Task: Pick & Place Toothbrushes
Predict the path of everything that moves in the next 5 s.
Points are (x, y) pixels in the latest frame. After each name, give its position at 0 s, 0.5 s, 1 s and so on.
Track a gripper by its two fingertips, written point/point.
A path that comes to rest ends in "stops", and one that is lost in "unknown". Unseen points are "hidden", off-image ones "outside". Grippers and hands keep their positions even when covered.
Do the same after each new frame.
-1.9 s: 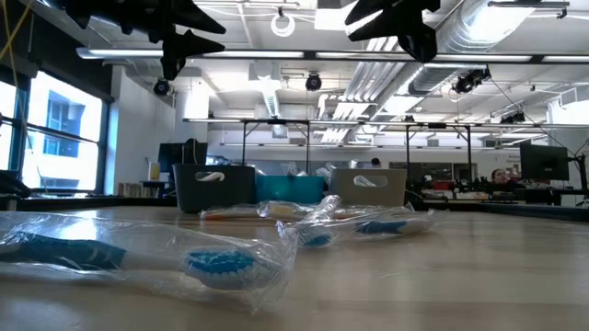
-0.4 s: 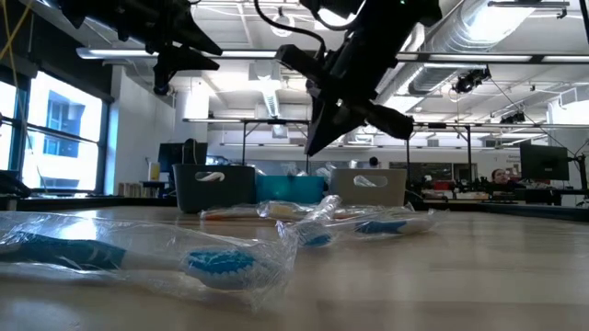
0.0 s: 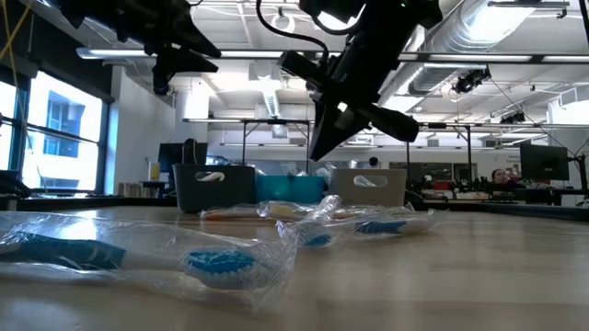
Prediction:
wrapped blue and white toothbrush: (318, 213) (318, 213) (318, 213) (318, 213) (317, 214) (327, 205) (337, 196) (316, 138) (297, 94) (302, 95) (305, 97)
wrapped blue and white toothbrush: (366, 228) (366, 228) (366, 228) (366, 228) (366, 228) (408, 233) (449, 238) stops
robot's left gripper: (218, 68)/(221, 55) (217, 70)/(220, 57) (214, 75)/(217, 63) (213, 76)/(217, 64) (213, 77)/(216, 65) (210, 81)/(214, 70) (210, 82)/(214, 70) (211, 82)/(214, 70) (211, 82)/(216, 73) (211, 74)/(218, 67) (215, 68)/(216, 67)
robot's right gripper: (313, 158)/(314, 158) (308, 156)/(330, 166) (317, 166)/(339, 175) (315, 179)/(337, 187) (314, 204)/(337, 211) (320, 212)/(331, 215) (318, 194)/(321, 195) (310, 90)/(312, 92) (289, 84)/(291, 86) (298, 86)/(299, 88) (300, 86)/(300, 88)

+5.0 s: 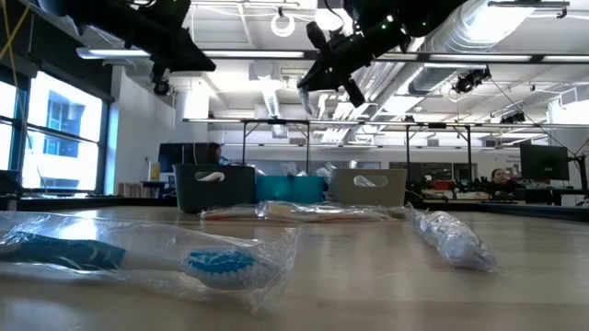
wrapped blue and white toothbrush: (305, 97) (297, 131) (294, 149) (295, 156) (294, 163) (290, 170) (287, 177) stops
robot's left gripper: (215, 68)/(216, 67) (202, 50)/(202, 50) (200, 49)/(200, 49) (200, 49)/(200, 49) (200, 49)/(200, 49) (199, 49)/(199, 49) (198, 53)/(198, 53) (198, 54)/(198, 54) (199, 56)/(199, 56) (200, 57)/(200, 57) (197, 65)/(197, 65)
robot's right gripper: (300, 86)/(300, 88) (283, 122)/(284, 123) (287, 135)/(288, 135) (287, 145)/(288, 146) (283, 147)/(292, 150) (288, 105)/(295, 109) (301, 68)/(304, 71) (313, 66)/(315, 67) (315, 72)/(315, 73) (342, 79)/(342, 79) (363, 74)/(363, 74)

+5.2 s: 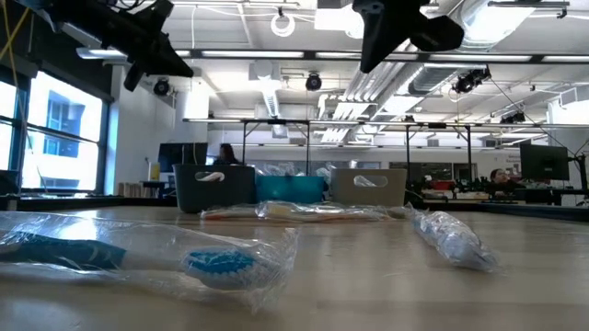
wrapped blue and white toothbrush: (450, 239) (450, 239) (450, 239) (450, 239) (458, 238) (497, 234) (481, 198) (442, 162) (369, 125) (310, 95) (308, 97)
robot's left gripper: (193, 74)/(193, 74) (193, 75)/(193, 75) (193, 75)/(193, 75) (190, 80)/(190, 80) (189, 82)/(189, 82) (188, 82)/(188, 82) (188, 83)/(188, 83) (188, 83)/(188, 83) (183, 90)/(183, 90) (186, 86)/(186, 86) (194, 63)/(194, 63)
robot's right gripper: (366, 73)/(367, 73) (399, 113)/(399, 113) (413, 161)/(425, 161) (408, 179)/(435, 178) (413, 225)/(441, 225) (420, 233)/(429, 233) (413, 224)/(415, 224) (370, 135)/(372, 136) (323, 87)/(324, 88) (299, 69)/(300, 70) (311, 68)/(311, 68)

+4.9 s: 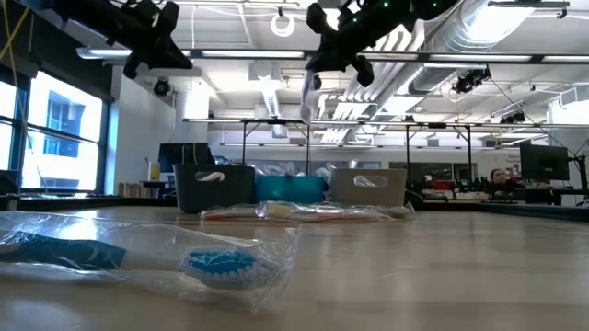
wrapped blue and white toothbrush: (308, 95) (306, 104) (300, 138) (300, 158) (302, 162) (300, 170) (297, 178) stops
robot's left gripper: (193, 66)/(193, 66) (198, 66)/(198, 66) (202, 75)/(202, 75) (202, 75)/(202, 75) (202, 75)/(202, 75) (202, 75)/(202, 75) (202, 76)/(202, 76) (202, 76)/(202, 76) (202, 75)/(202, 75) (210, 73)/(210, 73) (207, 90)/(207, 90)
robot's right gripper: (309, 69)/(310, 69) (307, 74)/(307, 75) (295, 107)/(296, 108) (293, 131)/(294, 132) (293, 135)/(297, 137) (289, 132)/(298, 138) (290, 112)/(300, 119) (292, 102)/(301, 109) (289, 93)/(296, 100) (276, 85)/(277, 85) (266, 78)/(266, 78)

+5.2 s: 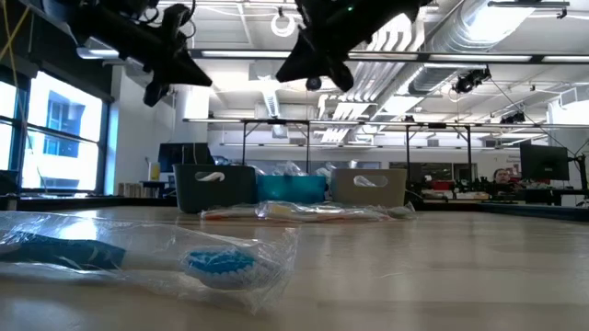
robot's left gripper: (211, 84)/(211, 84) (214, 55)/(214, 55) (207, 34)/(207, 34) (231, 23)/(231, 23) (233, 20)/(233, 20) outside (200, 5)/(199, 3) (192, 54)/(176, 28) (104, 140)/(62, 111) (23, 238)/outside (26, 286)/outside
robot's right gripper: (278, 79)/(278, 79) (308, 66)/(308, 66) outside outside outside outside (394, 0)/(394, 0) (397, 14)/(397, 14) (396, 18)/(396, 18) (399, 24)/(399, 25) (399, 25)/(399, 25)

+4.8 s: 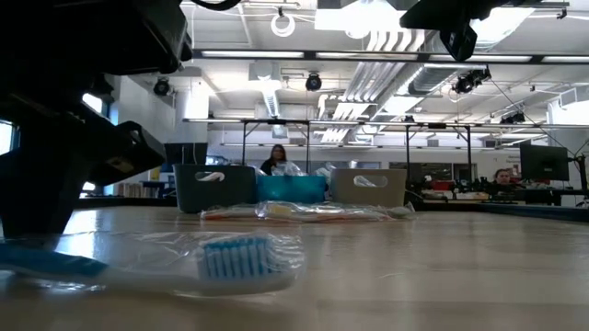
wrapped teal and white toothbrush: (106, 266) (106, 265) (153, 211) (201, 157) (245, 112) (273, 105) (292, 112) (290, 146) (288, 163) (290, 171) (290, 171)
robot's left gripper: (15, 284)/outside (7, 288)/outside (57, 218)/(53, 218) (174, 139)/(173, 138) (237, 117)/(237, 116) (272, 106)/(273, 105) (295, 115)/(296, 114) (293, 154)/(295, 154) (285, 164)/(286, 163) (283, 165)/(292, 161) (286, 162)/(297, 155)
robot's right gripper: (399, 25)/(399, 25) (399, 26)/(399, 26) (399, 26)/(399, 26) (404, 34)/(404, 34) (405, 32)/(405, 32) (398, 26)/(398, 26) (397, 30)/(397, 30) (399, 49)/(399, 49) (401, 55)/(401, 55) (402, 55)/(402, 55) (413, 53)/(413, 53)

